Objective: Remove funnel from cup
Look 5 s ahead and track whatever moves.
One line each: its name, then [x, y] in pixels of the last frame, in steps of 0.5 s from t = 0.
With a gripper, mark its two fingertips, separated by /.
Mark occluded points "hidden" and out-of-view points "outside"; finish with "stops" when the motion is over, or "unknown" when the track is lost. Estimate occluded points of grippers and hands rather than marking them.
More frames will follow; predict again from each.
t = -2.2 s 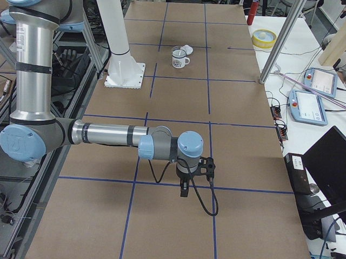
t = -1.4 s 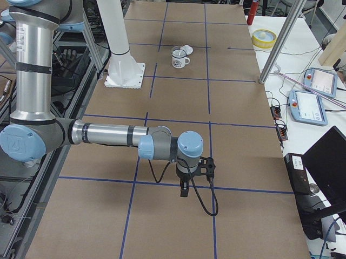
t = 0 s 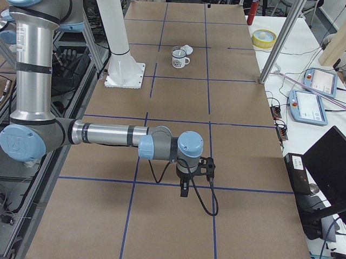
clear glass funnel: [178, 51] [178, 51] [178, 51] [178, 51] [178, 51] [178, 51] [178, 51] [178, 50] [177, 48] [183, 37] [197, 28]
robot's left gripper: [210, 7]/[207, 11] [203, 22]/[201, 26] [194, 34]/[193, 38] [182, 44]/[182, 50] [178, 51]/[178, 59] [177, 54]/[177, 61] [177, 57]/[177, 61] [177, 59]/[177, 60] [177, 57]/[177, 57] [181, 42]/[181, 42] [196, 31]/[196, 31]

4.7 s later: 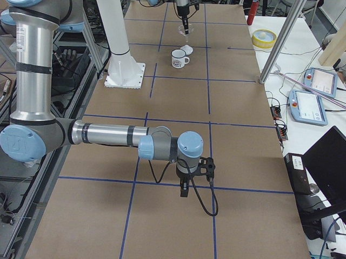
clear glass funnel: [186, 31] [205, 26] [213, 33] [219, 42] [220, 47] [218, 50] stops
robot's left gripper: [186, 36]/[186, 37] [205, 28]/[206, 28] [224, 31]/[224, 31] [226, 40]/[226, 40] [222, 48]/[222, 48] [221, 49]/[221, 49] [218, 49]/[223, 48] [215, 47]/[220, 47] [206, 41]/[210, 45] [197, 42]/[198, 48] [192, 42]/[192, 48]

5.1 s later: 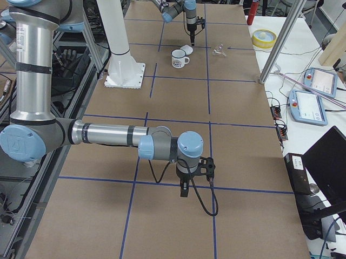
white cup lid: [187, 50] [187, 50] [187, 50] [186, 50] [186, 49] [186, 46] [187, 43] [185, 41] [184, 39] [182, 44] [180, 49]
robot's left gripper: [192, 41]/[192, 48] [191, 42]/[190, 48] [188, 44]/[187, 51] [186, 46]/[185, 52] [185, 48]/[185, 51] [186, 47]/[186, 50] [186, 43]/[185, 45] [187, 34]/[187, 36] [182, 39]/[182, 42] [179, 47]/[180, 50] [179, 48]/[180, 51]

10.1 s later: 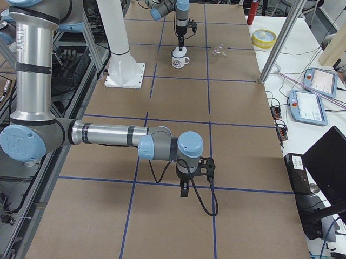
robot's left gripper: [179, 48]/[180, 52] [179, 47]/[180, 53] [180, 49]/[181, 55] [181, 50]/[182, 56] [181, 51]/[182, 58] [187, 47]/[187, 53] [206, 26]/[205, 32] [214, 2]/[212, 8] outside outside outside

